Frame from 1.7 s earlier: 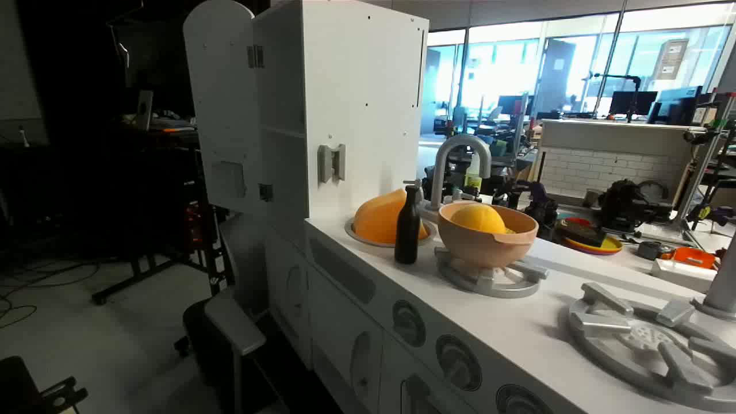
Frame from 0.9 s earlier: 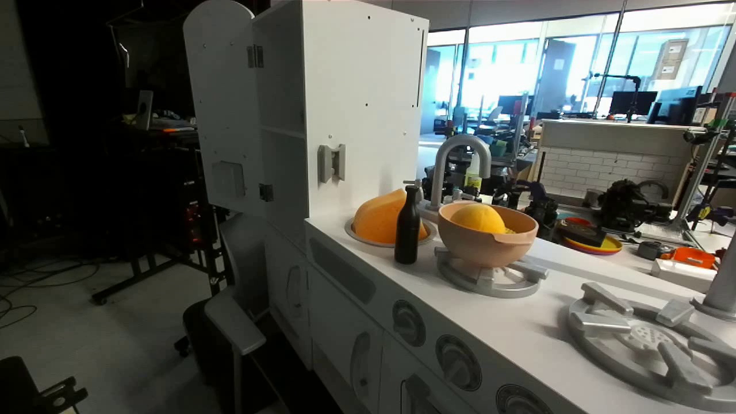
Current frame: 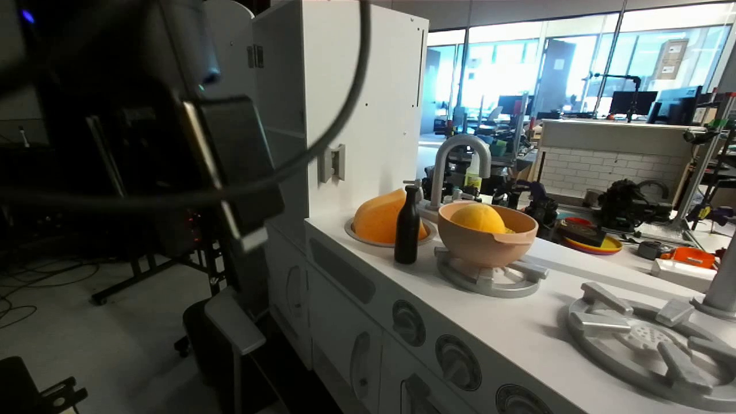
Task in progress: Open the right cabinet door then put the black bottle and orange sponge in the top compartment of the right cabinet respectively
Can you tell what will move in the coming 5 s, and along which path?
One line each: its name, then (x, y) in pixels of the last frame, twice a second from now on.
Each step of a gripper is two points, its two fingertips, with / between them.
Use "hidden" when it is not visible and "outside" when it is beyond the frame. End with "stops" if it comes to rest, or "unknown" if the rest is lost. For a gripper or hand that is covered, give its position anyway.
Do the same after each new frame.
white cabinet door: (345, 337) (345, 337) (345, 337) (345, 337) (345, 337) (345, 337) (345, 337) (345, 337) (343, 339) (330, 346) (314, 350)
gripper: (248, 282)/(184, 252) (330, 363)/(271, 325) outside/(304, 374) (364, 406)/(326, 362) (370, 396)/(336, 356) (372, 387)/(338, 349) (369, 378)/(347, 355) (361, 370)/(356, 364) (354, 374)/(350, 367) (336, 380)/(333, 372) (268, 404)/(265, 380)

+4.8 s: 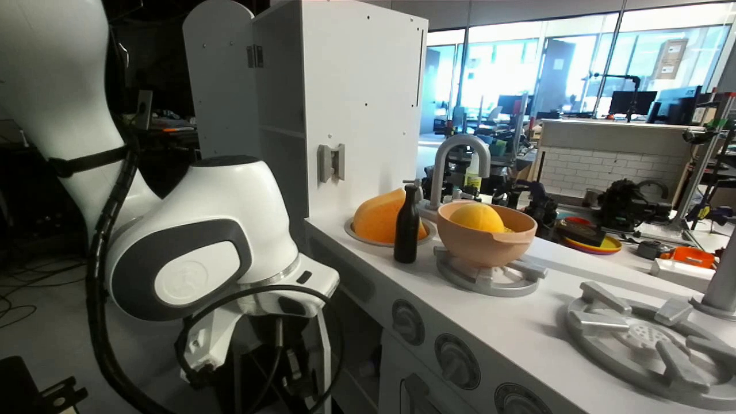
white cabinet door: (317, 350) (309, 351) (300, 352) stops
gripper: (306, 394)/(302, 380) (223, 403)/(219, 368) (176, 371)/(168, 338) (195, 299)/(171, 281) (312, 189)/(269, 186) (410, 166)/(349, 167) (406, 234)/(354, 222) (416, 256)/(369, 240) (421, 251)/(377, 234) (425, 250)/(382, 233) (418, 251)/(395, 241)

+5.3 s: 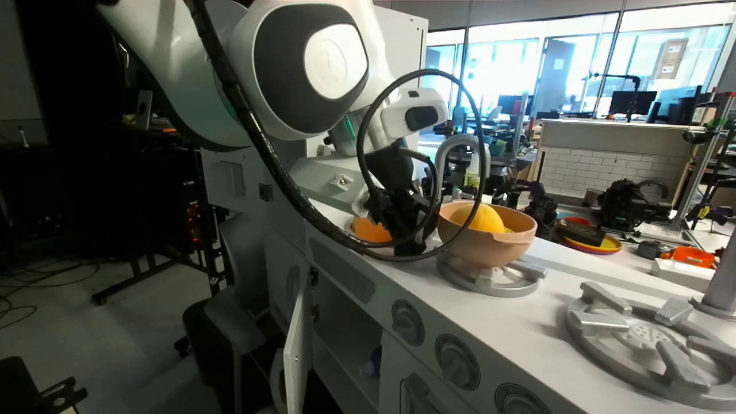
white cabinet door: (296, 353) (296, 353) (296, 353) (298, 353) (301, 353) (306, 353) (293, 353) (269, 343) (248, 333) stops
black bottle: (407, 224) (396, 253) (330, 407) (329, 406) (329, 405) (345, 392) (324, 392) (274, 375) (237, 361) (286, 365) (317, 363)
gripper: (420, 251)/(403, 244) (413, 275)/(394, 267) (345, 397)/(322, 379) (339, 407)/(320, 390) (343, 391)/(327, 377) (359, 388)/(342, 374) (342, 387)/(325, 376) (269, 373)/(253, 365) (250, 363)/(235, 357) (302, 365)/(286, 357) (328, 374)/(314, 364)

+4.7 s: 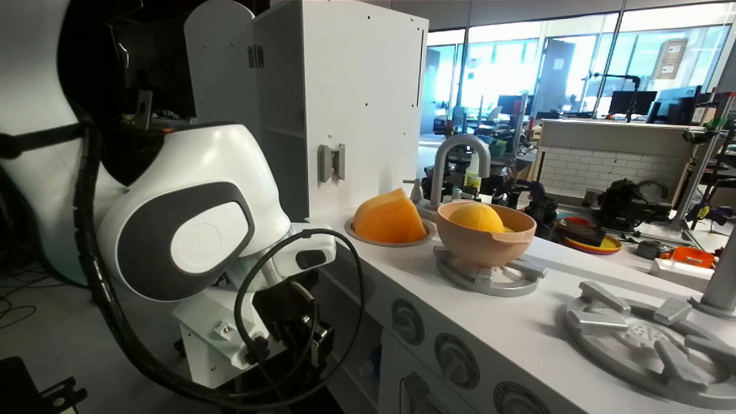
black bottle: (309, 367) (324, 359) (339, 351) (352, 345) (355, 345) hidden hidden hidden hidden (363, 313) (363, 313)
gripper: (320, 369)/(305, 360) (332, 379)/(318, 369) (352, 363)/(338, 356) (364, 341)/(349, 337) (364, 349)/(350, 346) (366, 339)/(353, 337) (379, 337)/(353, 334) (385, 332)/(353, 329) (383, 333)/(351, 332) (356, 326)/(319, 332) (349, 313)/(301, 326)

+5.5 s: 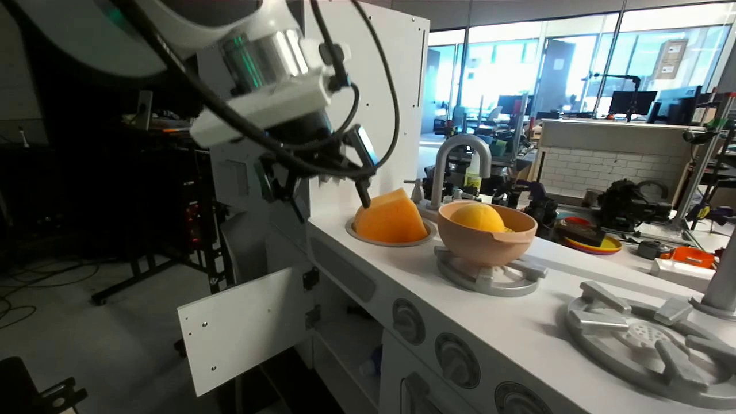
orange sponge: (389, 220) (389, 220) (389, 220) (389, 220) (389, 220) (389, 220) (389, 220) (392, 220) (398, 215) (368, 220) (333, 226)
gripper: (366, 205)/(309, 219) (384, 166)/(330, 168) (378, 207)/(341, 196) (406, 195)/(372, 182) (409, 214)/(379, 199) (411, 218)/(382, 202) (408, 231)/(380, 215) (405, 234)/(391, 226) (410, 224)/(404, 222) (411, 187)/(404, 187) (369, 188)/(360, 188)

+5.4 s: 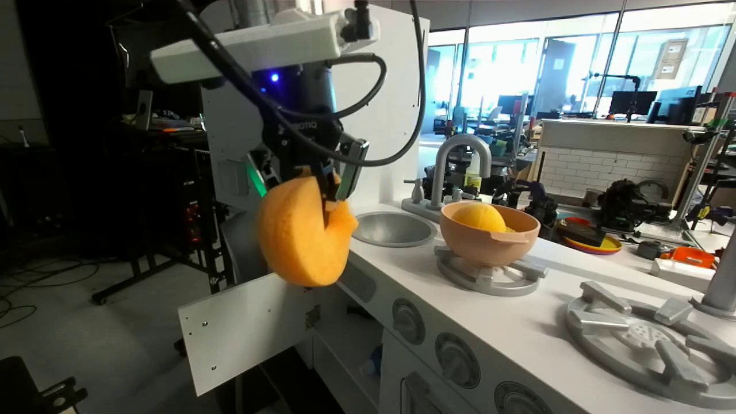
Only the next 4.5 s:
orange sponge: (305, 231) (300, 279) (295, 327) (272, 382) (266, 376) (295, 348) (323, 344) (337, 347) stops
gripper: (323, 231)/(313, 232) (270, 302)/(260, 302) (301, 314)/(292, 314) (284, 378)/(276, 377) (284, 364)/(277, 364) (307, 337)/(300, 336) (334, 332)/(328, 332) (344, 338)/(338, 338) stops

